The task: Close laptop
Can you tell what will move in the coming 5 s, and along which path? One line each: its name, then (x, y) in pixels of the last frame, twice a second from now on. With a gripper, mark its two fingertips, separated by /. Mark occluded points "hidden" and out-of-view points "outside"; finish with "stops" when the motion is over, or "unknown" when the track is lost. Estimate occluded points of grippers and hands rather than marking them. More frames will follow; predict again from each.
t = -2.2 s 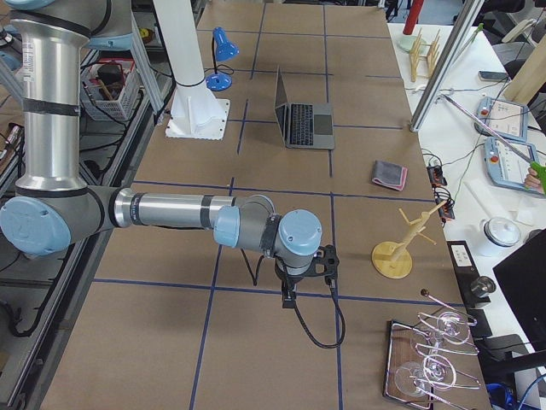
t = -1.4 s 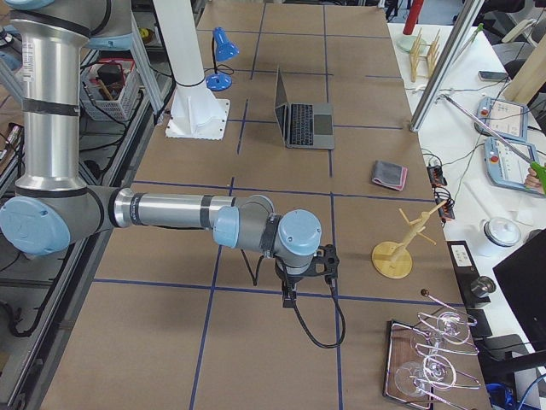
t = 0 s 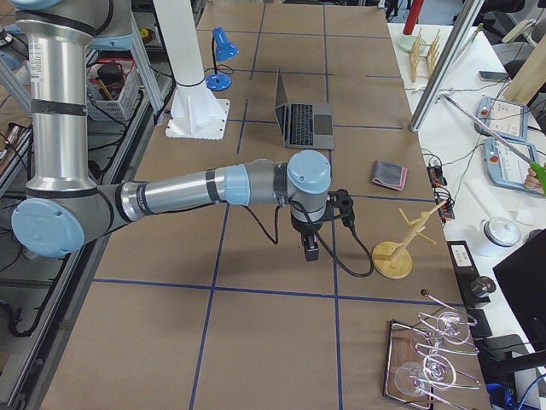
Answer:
robot's left gripper: outside (313, 0)/(315, 4) (294, 16)/(297, 17) (275, 38)/(275, 38) (264, 63)/(264, 63) (264, 79)/(264, 79) (266, 90)/(266, 90) (277, 85)/(277, 85) (291, 84)/(291, 84) (303, 88)/(303, 88) (311, 95)/(311, 95)
robot's right gripper: (303, 225)/(309, 255) (303, 176)/(303, 203) (287, 135)/(285, 149) (265, 117)/(265, 117) (255, 112)/(255, 112) (258, 113)/(258, 113) (263, 114)/(263, 114) (274, 112)/(274, 112) (286, 110)/(286, 110) (298, 114)/(298, 114) (309, 120)/(309, 120)

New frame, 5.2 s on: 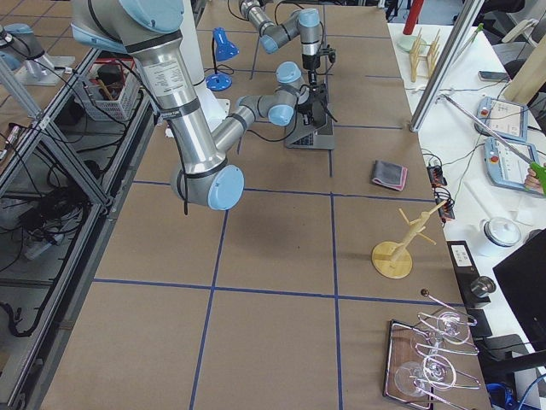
robot's left gripper: (313, 97)/(313, 97) (317, 103)/(317, 103) (319, 107)/(319, 107) (320, 110)/(320, 110) (324, 106)/(324, 106) (326, 71)/(328, 77) (320, 23)/(319, 31) outside outside stops
robot's right gripper: (312, 122)/(312, 122) (317, 127)/(317, 127) (321, 125)/(321, 125) (324, 121)/(324, 121) (325, 119)/(325, 120) (327, 115)/(326, 128) (319, 139)/(325, 157) (309, 197)/(318, 221) (296, 244)/(302, 275) (279, 266)/(281, 298) (276, 269)/(277, 301)

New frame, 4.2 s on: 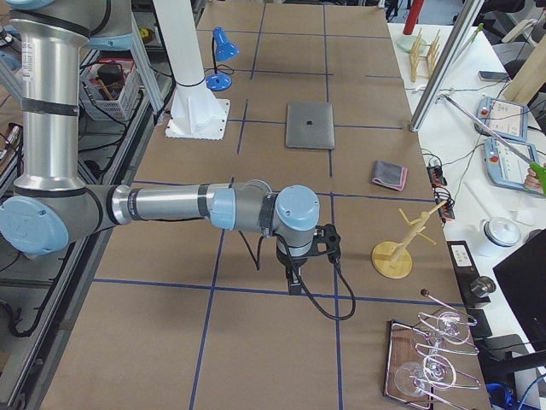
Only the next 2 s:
robot's right gripper: (288, 256)/(292, 287) (277, 268)/(278, 300) (276, 269)/(276, 301) stops

